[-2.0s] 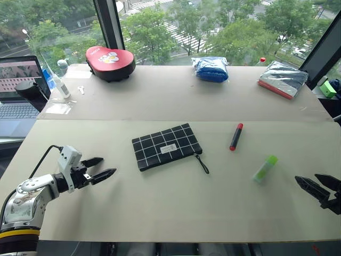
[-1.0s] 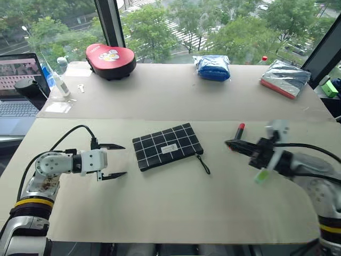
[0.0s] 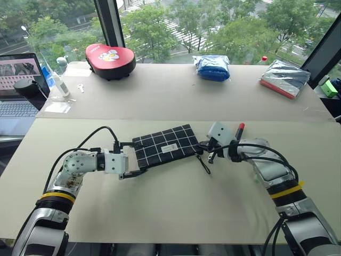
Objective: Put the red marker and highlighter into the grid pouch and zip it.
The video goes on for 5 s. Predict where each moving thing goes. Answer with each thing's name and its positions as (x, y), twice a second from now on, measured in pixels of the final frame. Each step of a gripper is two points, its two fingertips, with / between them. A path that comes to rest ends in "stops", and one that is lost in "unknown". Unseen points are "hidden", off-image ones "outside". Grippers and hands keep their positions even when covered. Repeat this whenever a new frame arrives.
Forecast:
black grid pouch: (167, 147) (167, 147) (168, 146) (168, 144) (172, 140) (174, 131) (173, 125) (174, 124) (174, 123) stops
left gripper: (144, 145)/(147, 170) (150, 146)/(151, 169) (151, 157)/(151, 165) (152, 157)/(152, 158) (157, 151)/(156, 153) (156, 141)/(156, 142) (155, 135)/(155, 138) (157, 134)/(158, 137) (158, 133)/(158, 135) (158, 132)/(158, 135) (161, 129)/(162, 131)
right gripper: (196, 146)/(197, 145) (196, 148)/(197, 147) (196, 149)/(197, 148) (196, 150)/(197, 148) (195, 143)/(196, 141) (197, 133)/(205, 127) (195, 136)/(207, 129) (191, 130)/(198, 126) (186, 130)/(188, 128) (174, 132)/(175, 131) (164, 134)/(166, 132)

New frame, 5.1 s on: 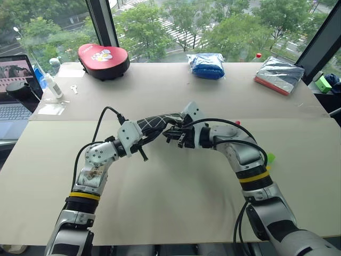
black grid pouch: (172, 121) (180, 120) (182, 126) (185, 132) (188, 130) (186, 129) (187, 130) (188, 132) stops
green highlighter: (265, 169) (265, 169) hidden (265, 169) (265, 169) (266, 168) (258, 151) (231, 129) (220, 145) (225, 146) (225, 146)
left gripper: (161, 128)/(163, 130) (164, 133)/(164, 135) (165, 137)/(166, 139) (167, 141)/(168, 143) stops
right gripper: (163, 134)/(164, 132) (166, 141)/(178, 129) (207, 150)/(223, 141) (250, 162)/(272, 157) (251, 165)/(273, 164) (256, 168)/(266, 166) (255, 158)/(263, 156) (233, 139)/(238, 129) (221, 152)/(226, 142) (226, 152)/(231, 142) (226, 152)/(231, 142)

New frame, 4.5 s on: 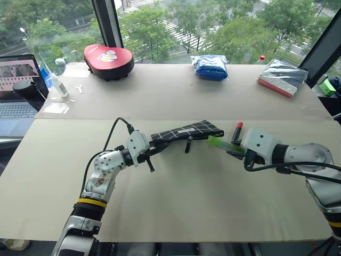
black grid pouch: (189, 133) (189, 133) (188, 132) (187, 133) (185, 134) (178, 128) (182, 129) (190, 137) (191, 135) (189, 133) (188, 133)
green highlighter: (225, 146) (225, 146) (224, 145) (222, 143) (211, 143) hidden (197, 135) (201, 139) hidden hidden hidden
left gripper: (170, 141)/(170, 143) (170, 141)/(170, 144) (170, 142)/(170, 144) (170, 144)/(170, 146) (170, 145)/(171, 147) (171, 144)/(172, 146) (173, 144)/(174, 146) (176, 145)/(176, 147) (176, 144)/(176, 146) (173, 141)/(173, 143) (172, 141)/(173, 143)
right gripper: (226, 152)/(231, 142) (226, 152)/(231, 142) (225, 151)/(230, 142) (223, 149)/(228, 140) (205, 147)/(210, 137) (185, 139)/(193, 130) (188, 140)/(197, 130) (193, 144)/(203, 131) (202, 135)/(214, 119) (235, 114)/(248, 107) (230, 132)/(244, 129)

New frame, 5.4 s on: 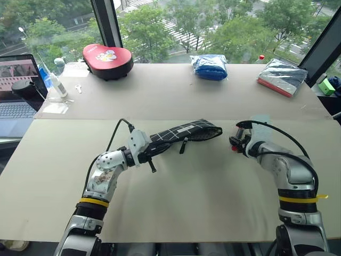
black grid pouch: (187, 132) (189, 134) (192, 135) (193, 137) (193, 138) (193, 138) (193, 139) (191, 134) (193, 138) stops
red and black marker: (238, 137) (246, 136) (238, 118) (226, 137) (227, 141) (223, 142) hidden hidden hidden hidden hidden
right gripper: (231, 139)/(244, 137) (244, 142)/(250, 139) (241, 123)/(245, 118) (231, 140)/(233, 134) (231, 144)/(234, 138) (228, 145)/(230, 139) (200, 146)/(203, 139) (199, 142)/(206, 124) (221, 174)/(226, 158) (179, 161)/(188, 148) (181, 153)/(185, 149)

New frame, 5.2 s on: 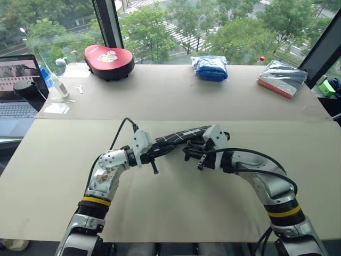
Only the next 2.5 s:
black grid pouch: (193, 137) (197, 141) (199, 141) (198, 141) (195, 146) (193, 148)
left gripper: (176, 144)/(176, 146) (178, 145)/(179, 147) (179, 145)/(179, 148) (175, 143)/(177, 146) (161, 132)/(167, 140) (152, 126)/(162, 136)
right gripper: (182, 150)/(184, 149) (210, 156)/(212, 155) (229, 160)/(233, 155) (235, 167)/(242, 158) (248, 161)/(256, 152) (256, 157)/(265, 148)

